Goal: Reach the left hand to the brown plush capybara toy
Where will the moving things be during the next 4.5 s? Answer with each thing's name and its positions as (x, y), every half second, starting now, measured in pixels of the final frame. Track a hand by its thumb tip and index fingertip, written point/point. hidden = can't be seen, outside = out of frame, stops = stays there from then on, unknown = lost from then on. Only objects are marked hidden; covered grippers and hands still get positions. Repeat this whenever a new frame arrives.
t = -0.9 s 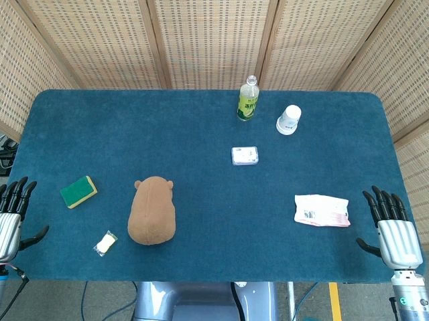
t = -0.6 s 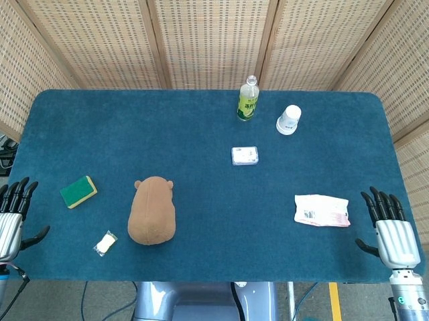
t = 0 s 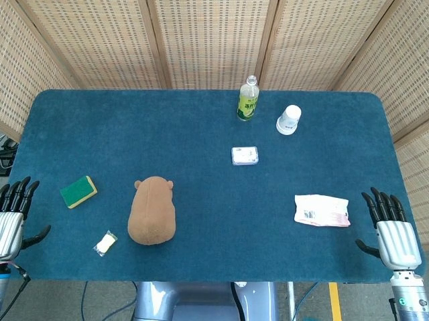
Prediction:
left robot hand: (50, 225)/(39, 181) (56, 222)/(44, 177) (70, 195)/(72, 178) (97, 185)/(99, 174) (121, 182)/(123, 175) (133, 186)/(135, 179) (138, 187)/(141, 181) stops

